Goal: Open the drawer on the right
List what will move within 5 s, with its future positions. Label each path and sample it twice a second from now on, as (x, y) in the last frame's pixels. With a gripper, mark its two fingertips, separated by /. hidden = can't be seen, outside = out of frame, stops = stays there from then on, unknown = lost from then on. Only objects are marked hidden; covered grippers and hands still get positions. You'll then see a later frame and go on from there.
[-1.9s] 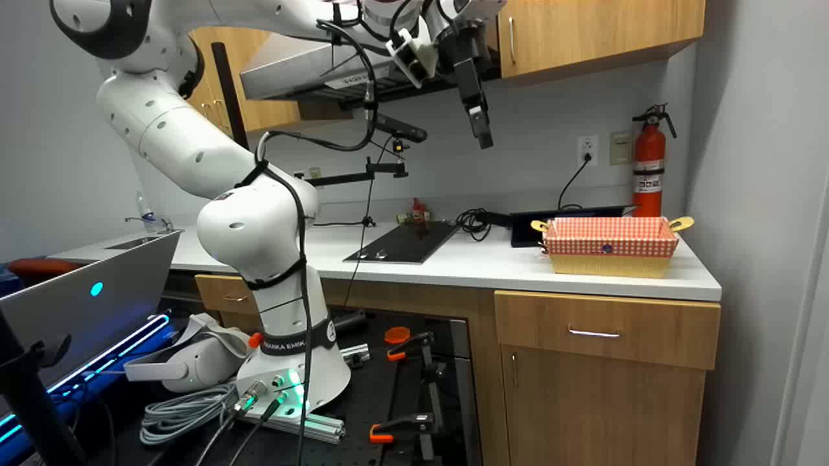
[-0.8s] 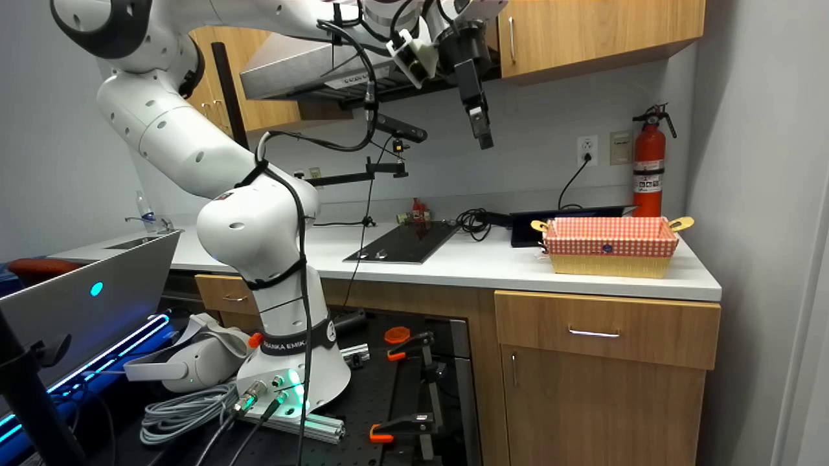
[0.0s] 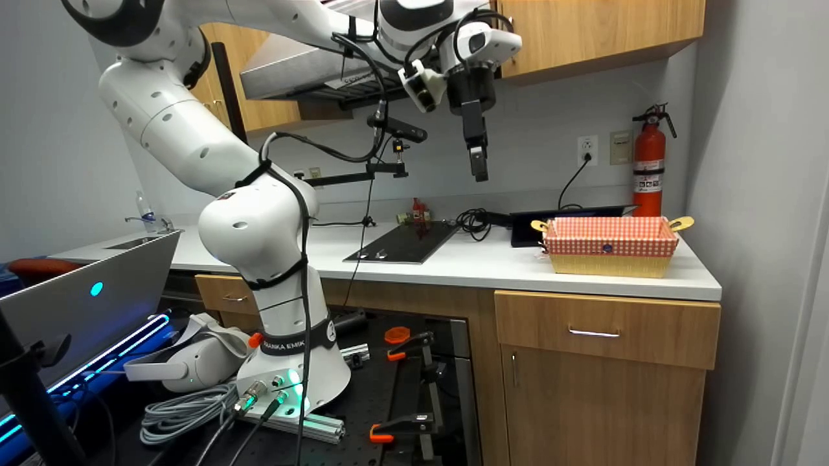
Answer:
gripper: (481, 173)/(484, 180) (484, 227)/(485, 225) (495, 277)/(498, 262) (518, 289)/(521, 268) (519, 290)/(522, 269) (529, 315)/(533, 293) (553, 345)/(559, 320) (564, 364)/(579, 338) (585, 368)/(602, 341) (579, 355)/(594, 327) (576, 346)/(586, 314)

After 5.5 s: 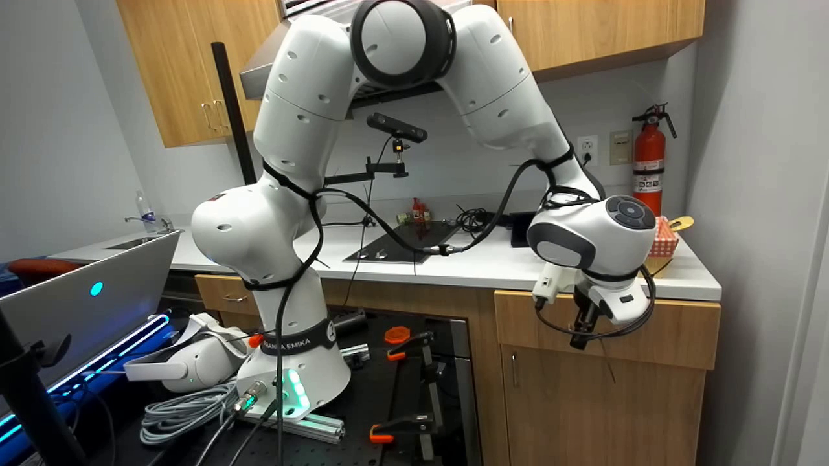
gripper: (576, 346)/(586, 315) (573, 349)/(582, 317) (575, 349)/(581, 317) (584, 357)/(587, 324) (589, 362)/(592, 329) (593, 371)/(595, 337) (602, 390)/(603, 354) (609, 392)/(610, 354) (585, 350)/(590, 312) (570, 305)/(572, 280) (560, 282)/(560, 279)

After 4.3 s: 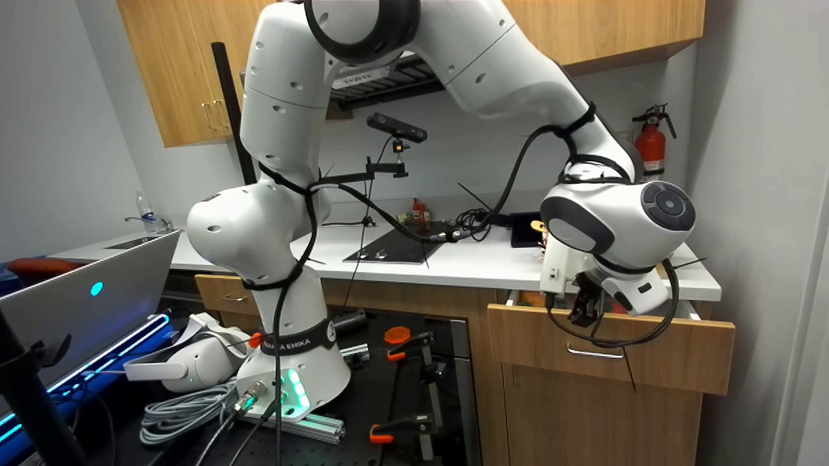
wooden drawer with metal handle: (609, 343) (609, 343) (609, 343) (609, 343) (610, 347) (613, 358) (617, 373) (620, 385) stops
gripper: (572, 320)/(575, 287) (562, 285)/(563, 274) (562, 288)/(562, 287) (558, 308)/(558, 308) (560, 313)/(560, 312) (563, 328)/(563, 328) (577, 362)/(577, 362) (591, 389)/(591, 389) (606, 404)/(605, 404) (612, 357)/(612, 357) (591, 300)/(590, 300)

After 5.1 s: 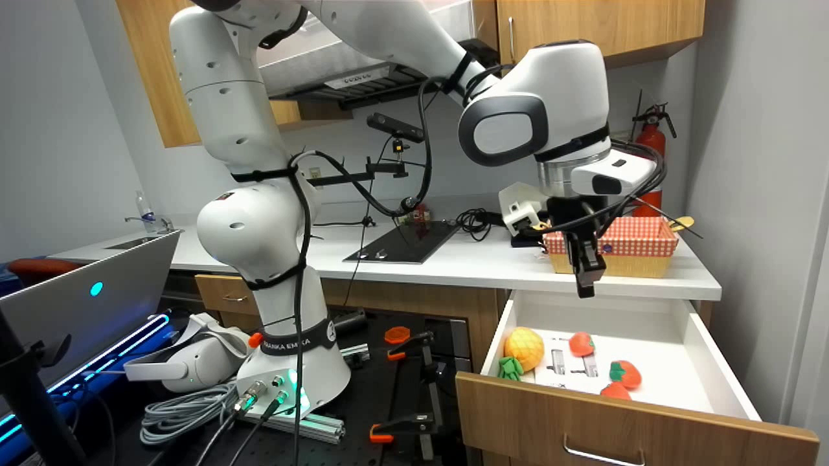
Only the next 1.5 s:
gripper: (586, 296)/(586, 295) (569, 286)/(559, 271) (569, 276)/(550, 249) (567, 274)/(548, 247)

